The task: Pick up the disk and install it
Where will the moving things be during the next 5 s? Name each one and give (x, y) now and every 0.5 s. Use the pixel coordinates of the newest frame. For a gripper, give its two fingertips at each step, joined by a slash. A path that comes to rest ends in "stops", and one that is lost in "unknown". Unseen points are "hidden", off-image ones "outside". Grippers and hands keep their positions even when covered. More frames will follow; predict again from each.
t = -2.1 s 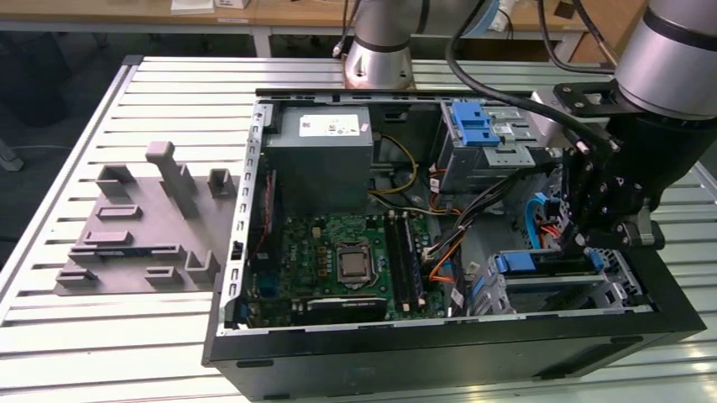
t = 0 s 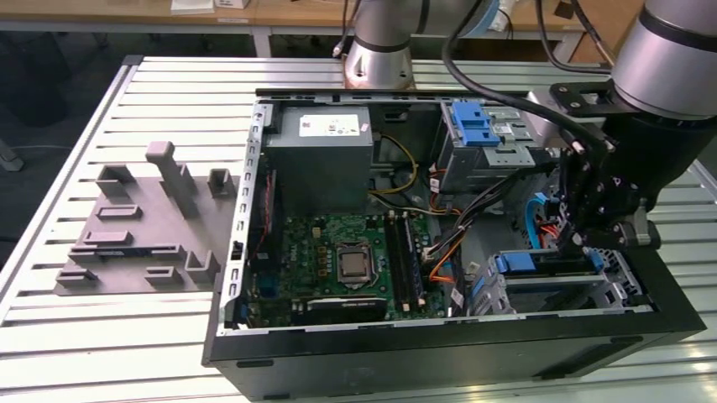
gripper: (566, 249)/(567, 250) (562, 249)/(562, 250) (566, 245)/(566, 245) (564, 239)/(565, 239) (565, 234)/(565, 235) (564, 233)/(564, 233) (561, 232)/(561, 233) (558, 231)/(558, 231) (560, 227)/(561, 227) (561, 222)/(561, 223) (560, 219)/(560, 219)

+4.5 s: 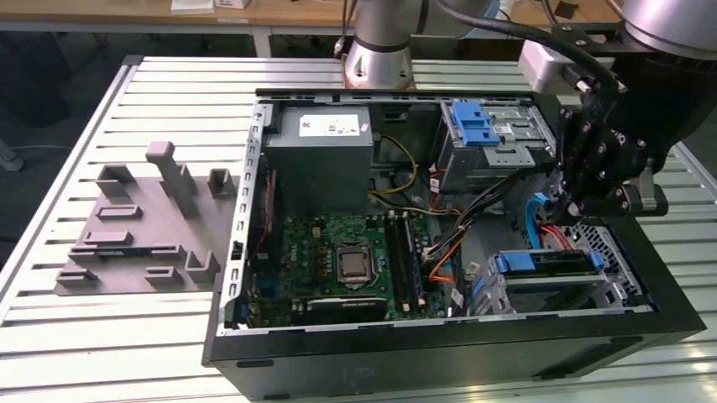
gripper: (561, 222)/(561, 223) (560, 219)/(560, 219) (558, 216)/(558, 216) (556, 209)/(556, 210) (553, 201)/(553, 201) (552, 199)/(552, 200) (550, 196)/(553, 201) (548, 195)/(554, 206) (545, 195)/(553, 211) (543, 198)/(551, 214) (543, 204)/(547, 214)

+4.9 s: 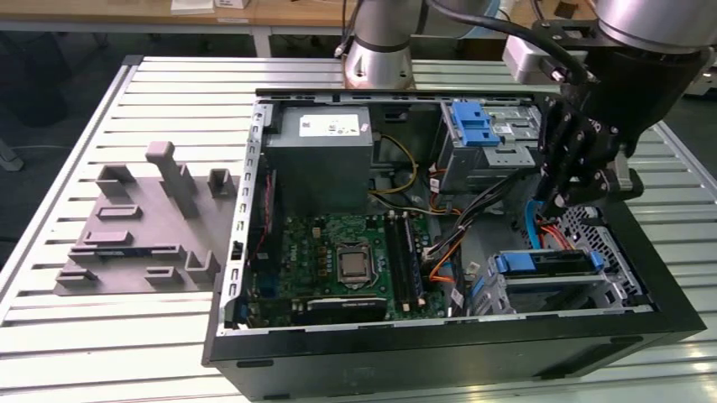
gripper: (542, 201)/(549, 216) (542, 206)/(546, 215) (542, 208)/(546, 217) (544, 213)/(549, 222) (546, 217)/(553, 231) (548, 225)/(550, 229) (544, 221)/(546, 225) (541, 219)/(543, 224) (544, 228)/(546, 233) (544, 229)/(546, 234) (545, 238)/(547, 243)

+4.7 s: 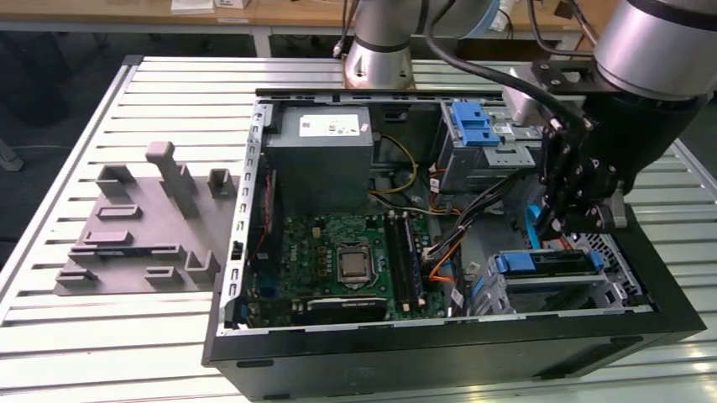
gripper: (544, 232)/(546, 237) (545, 240)/(547, 246) (547, 242)/(549, 247) (548, 247)/(550, 252) (549, 248)/(551, 253) stops

